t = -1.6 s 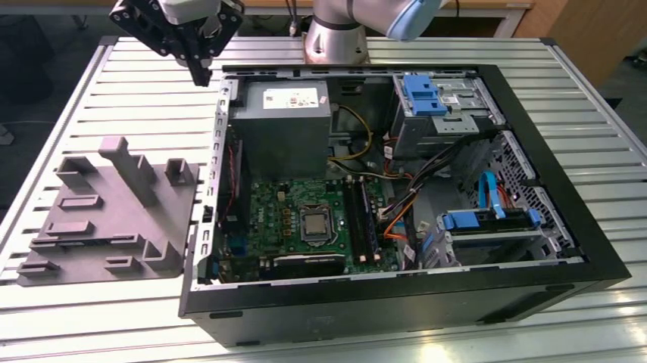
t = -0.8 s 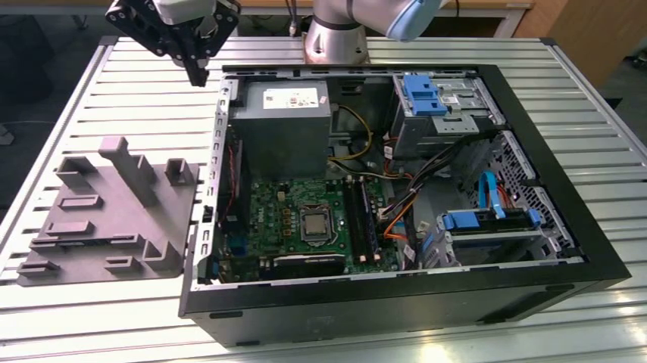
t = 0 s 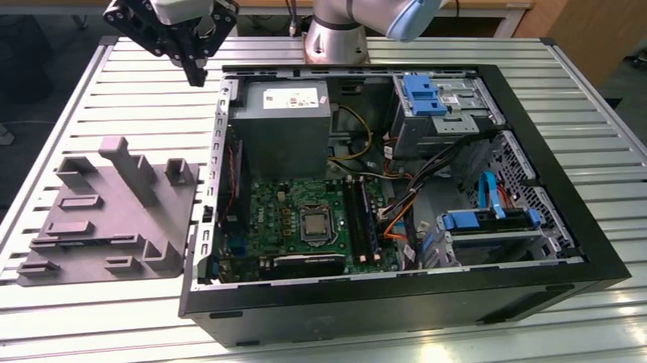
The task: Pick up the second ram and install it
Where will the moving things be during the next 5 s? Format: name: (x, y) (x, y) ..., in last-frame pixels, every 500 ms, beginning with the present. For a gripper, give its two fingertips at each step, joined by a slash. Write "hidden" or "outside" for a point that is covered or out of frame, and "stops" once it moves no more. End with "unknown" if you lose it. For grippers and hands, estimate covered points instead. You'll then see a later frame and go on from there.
gripper: (199, 80)/(198, 80) (198, 80)/(197, 80) (197, 80)/(196, 80) (196, 80)/(195, 80) (194, 80)/(193, 80) (191, 81)/(190, 81) (187, 81)/(186, 81) (183, 83)/(182, 83) (180, 84)/(179, 84) (177, 84)/(176, 84) (174, 85)/(173, 85)

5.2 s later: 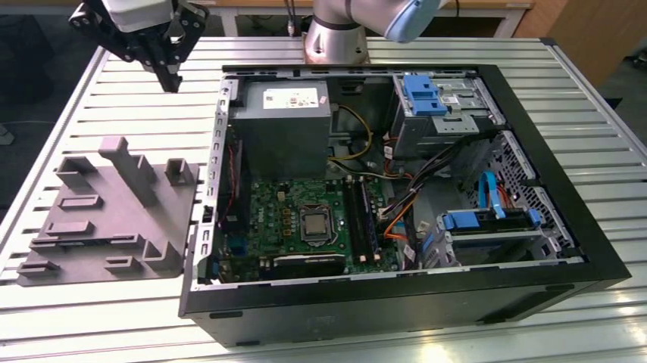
gripper: (173, 85)/(172, 85) (171, 85)/(170, 85) (169, 86)/(169, 86) (168, 86)/(168, 86) (167, 86)/(166, 86) (166, 87)/(165, 87) (164, 88)/(164, 87) (162, 88)/(162, 88) (160, 89)/(159, 89) stops

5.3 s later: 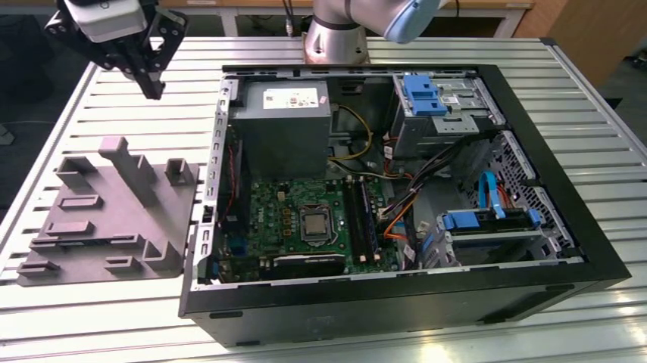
gripper: (155, 92)/(155, 92) (153, 94)/(152, 94) (150, 96)/(149, 96) (147, 97)/(146, 97) (143, 99)/(143, 99) (140, 101)/(140, 101) (134, 103)/(134, 103) (129, 106)/(129, 106) (124, 109)/(123, 109) (118, 111)/(117, 111) (113, 113)/(112, 113)

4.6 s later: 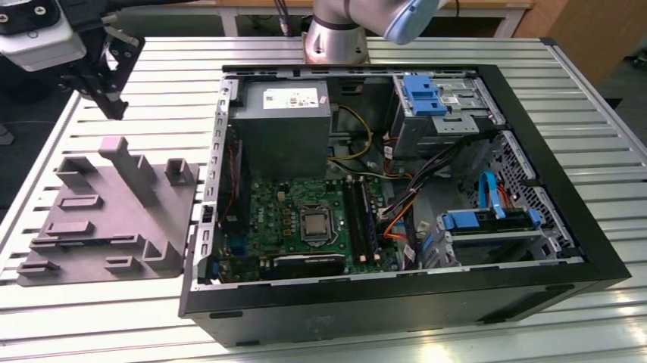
gripper: (117, 111)/(116, 111) (112, 114)/(111, 114) (107, 116)/(107, 116) (102, 118)/(102, 118) (97, 121)/(97, 121) (93, 122)/(93, 122) (90, 124)/(89, 124) (87, 125)/(86, 125) (84, 125)/(84, 125) stops

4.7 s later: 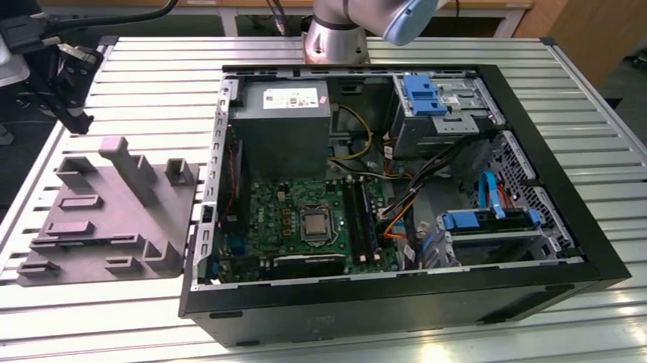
gripper: (81, 126)/(81, 126) (79, 127)/(78, 127) (76, 127)/(75, 127) (73, 128)/(73, 128) (70, 129)/(70, 129) (68, 129)/(67, 129) (64, 131)/(64, 131) (61, 133)/(61, 133) (59, 135)/(58, 135) (57, 138)/(56, 138) (55, 141)/(55, 141)

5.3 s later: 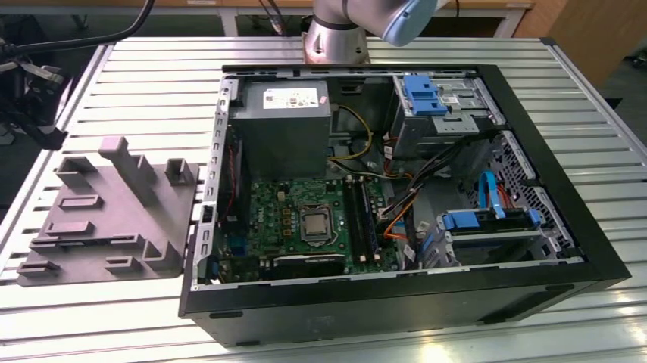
gripper: (54, 143)/(54, 143) (52, 144)/(52, 144) (50, 146)/(49, 146) (47, 147)/(47, 147) (46, 149)/(46, 149) (45, 150)/(45, 150) (44, 152)/(43, 152) (42, 154)/(42, 154) stops

